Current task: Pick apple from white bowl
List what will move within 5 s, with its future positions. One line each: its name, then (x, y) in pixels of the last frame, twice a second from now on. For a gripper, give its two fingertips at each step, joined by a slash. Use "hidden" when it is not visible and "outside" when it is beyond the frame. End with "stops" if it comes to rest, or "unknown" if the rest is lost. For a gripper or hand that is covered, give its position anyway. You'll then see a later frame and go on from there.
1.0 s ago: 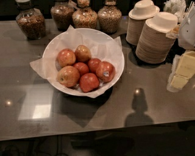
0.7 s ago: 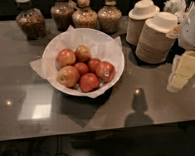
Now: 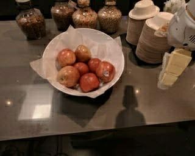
robot gripper: (155, 34)/(163, 86) (148, 32)/(156, 84) (129, 29)/(135, 78) (121, 28)/(127, 76) (116, 39)/(120, 72) (112, 55)/(113, 67) (109, 63)/(110, 66) (109, 60)/(111, 69) (110, 51)/(114, 79) (111, 46)/(116, 82) (109, 56)/(111, 76)

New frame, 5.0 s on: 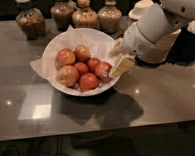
red apple with sticker: (105, 72) (105, 72) (105, 72) (105, 72) (105, 72) (105, 72) (105, 72) (105, 72) (105, 71) (105, 70) (108, 67)
robot gripper: (109, 56)/(111, 76) (110, 54)/(112, 77) (110, 53)/(113, 78) (109, 55)/(111, 76) (107, 55)/(108, 76) (107, 57)/(108, 77) (106, 58)/(109, 78) (106, 60)/(108, 79) (105, 62)/(106, 81) (105, 62)/(105, 80) (108, 59)/(109, 78)

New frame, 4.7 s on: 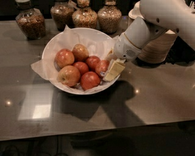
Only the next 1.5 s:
red apple with sticker: (105, 70) (110, 66) (117, 58) (121, 52)
robot gripper: (105, 62)/(105, 80) (110, 57)/(111, 77) (116, 49)/(118, 69) (120, 42)/(123, 63)

